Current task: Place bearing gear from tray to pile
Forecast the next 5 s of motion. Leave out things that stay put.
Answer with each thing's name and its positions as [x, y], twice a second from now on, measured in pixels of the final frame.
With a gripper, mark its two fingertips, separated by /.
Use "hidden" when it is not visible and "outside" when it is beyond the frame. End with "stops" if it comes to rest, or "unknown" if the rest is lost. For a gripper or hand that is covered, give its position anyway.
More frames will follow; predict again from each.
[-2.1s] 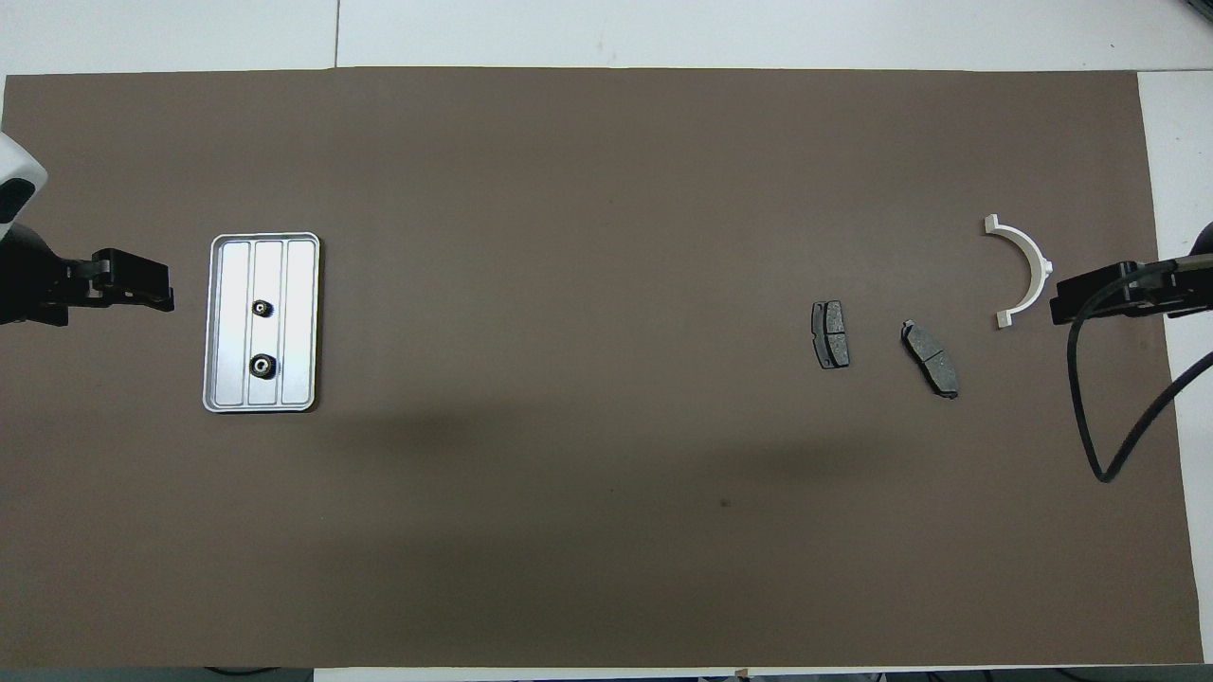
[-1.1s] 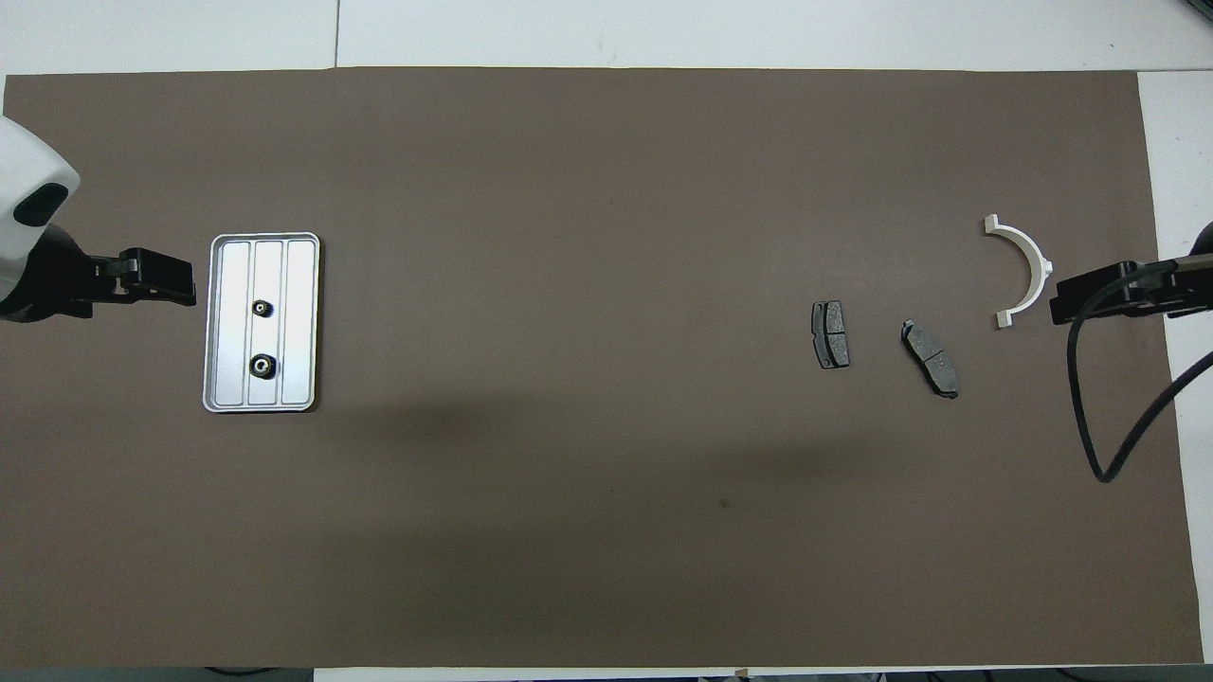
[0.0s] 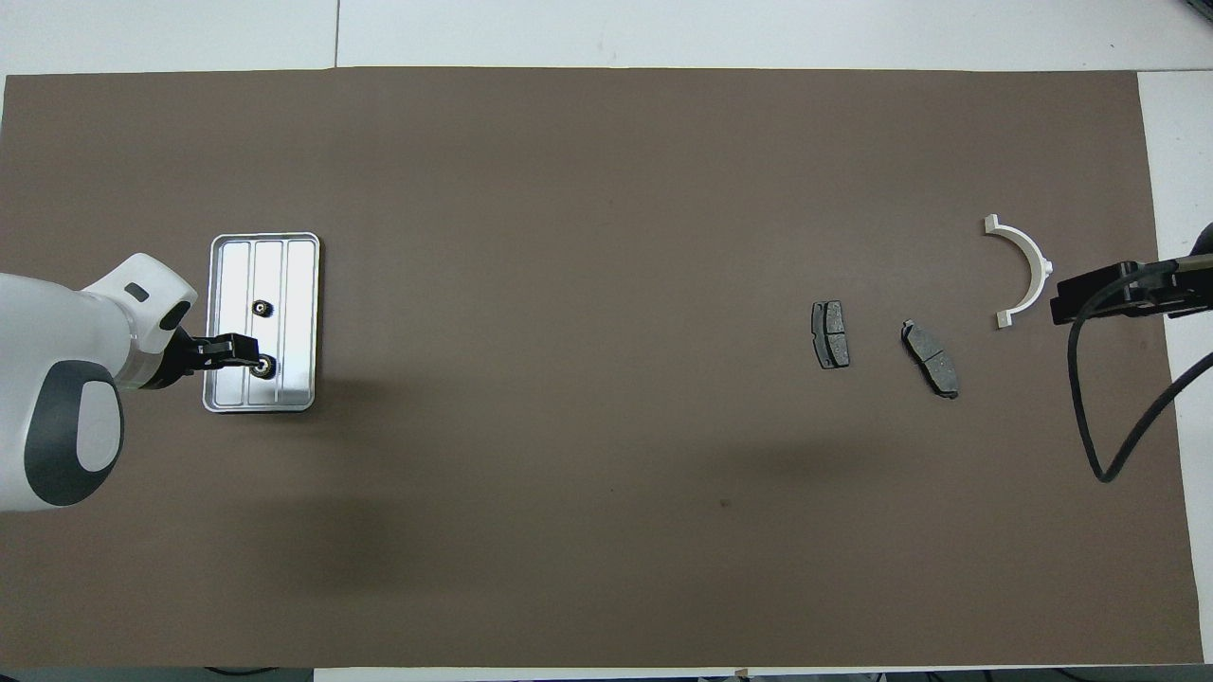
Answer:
larger black bearing gear: [263, 366] [263, 366] [263, 366] [263, 366] [263, 366] [269, 363] [407, 305] hidden hidden hidden [557, 328]
robot's left gripper: [248, 354]/[189, 363] [276, 350]/[234, 359] [277, 349]/[234, 358] [277, 349]/[236, 359] [279, 355]/[239, 364] [278, 353]/[255, 359] [439, 299]/[415, 311] [548, 302]/[527, 315] [558, 305]/[538, 318] [570, 308]/[530, 332] [475, 280]/[411, 307]

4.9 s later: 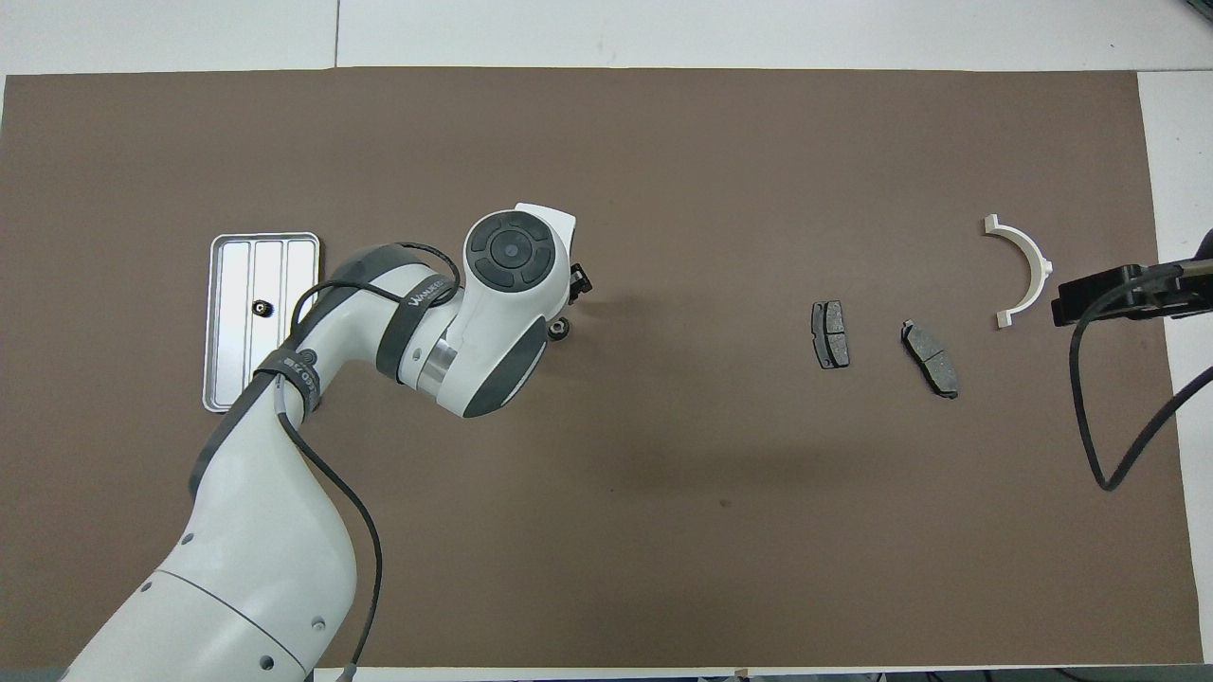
smaller black bearing gear: [262, 307] [262, 307] [262, 307] [262, 307] [262, 307] [262, 307] [262, 307] [262, 307] [262, 307] [264, 305] [314, 273]
robot's left gripper: [512, 285]/[451, 317] [320, 267]/[250, 284] [271, 284]/[220, 292] [275, 297]/[239, 304] [277, 301]/[243, 308] [275, 304]/[244, 310] [268, 304]/[241, 310] [270, 301]/[242, 307] [271, 303]/[244, 309] [268, 301]/[252, 305] [392, 262]/[375, 270]
robot's right gripper: [1172, 305]/[1061, 312] [1004, 330]/[897, 316] [700, 367]/[614, 339] [600, 337]/[535, 311] [593, 325]/[534, 300] [590, 330]/[531, 306] [586, 335]/[530, 312] [577, 331]/[538, 315] [572, 326]/[550, 317] [690, 246]/[664, 242] [911, 165]/[881, 172]

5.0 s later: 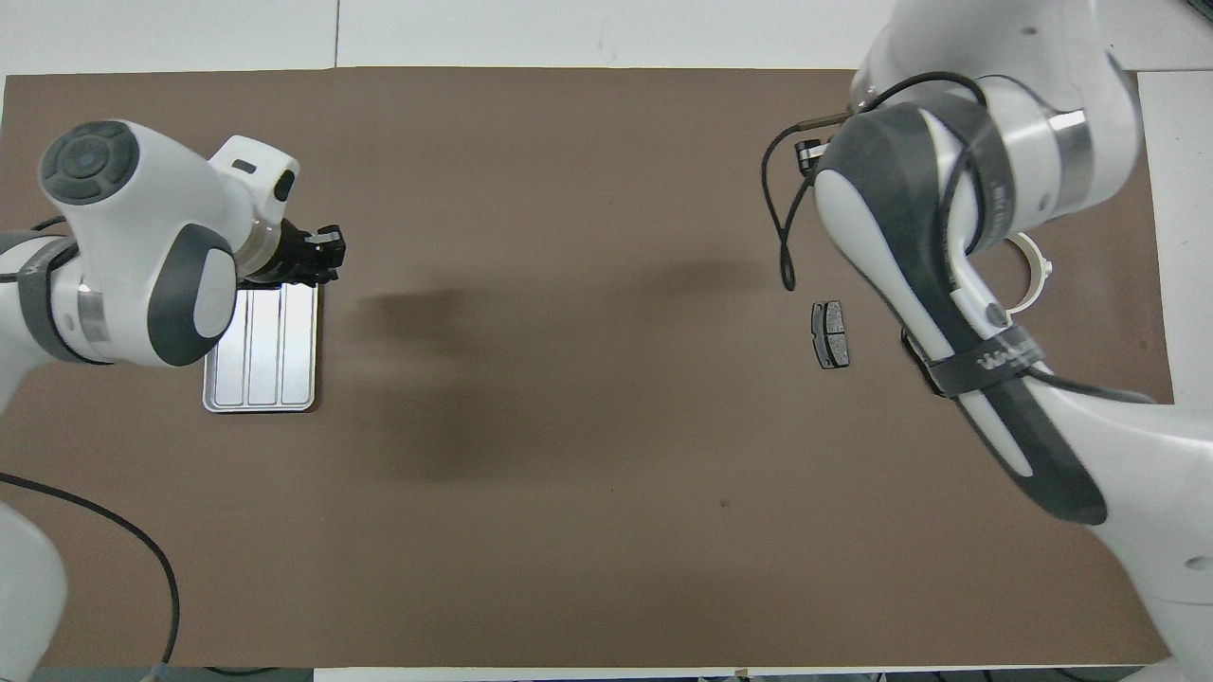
smaller black bearing gear: [318, 271] hidden hidden hidden hidden [563, 333] hidden hidden hidden hidden hidden
robot's left gripper: [412, 263]/[395, 271] [590, 320]/[575, 328] [574, 316]/[560, 325] [566, 325]/[552, 334] [557, 311]/[518, 335] [409, 255]/[336, 294] [226, 286]/[132, 320] [189, 298]/[94, 326] [192, 299]/[96, 325] [189, 296]/[92, 322] [179, 294]/[80, 319]
robot's right gripper: [924, 162]/[894, 169] [919, 191]/[894, 197] [893, 211]/[870, 216] [889, 223]/[866, 227] [893, 214]/[837, 221] [740, 280]/[667, 260] [615, 355]/[551, 325] [602, 358]/[543, 331] [597, 353]/[538, 328] [598, 354]/[545, 331] [580, 341]/[565, 335]

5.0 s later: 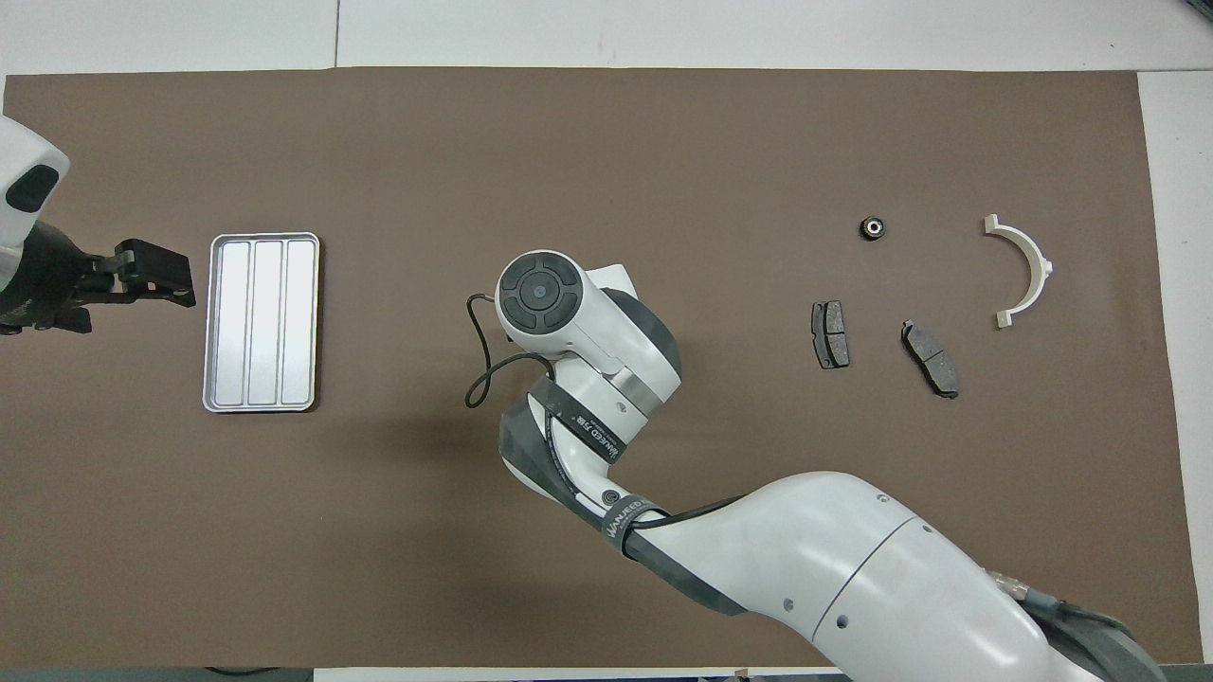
robot's right gripper: [580, 341]/[565, 335] [658, 284]/[641, 279] [914, 195]/[894, 198] [960, 213]/[942, 217] [939, 226]/[923, 229] [936, 228]/[919, 232] [988, 205]/[919, 221] [1024, 202]/[933, 233] [1043, 231]/[942, 260] [1147, 255]/[1044, 271] [1159, 272]/[1052, 290]

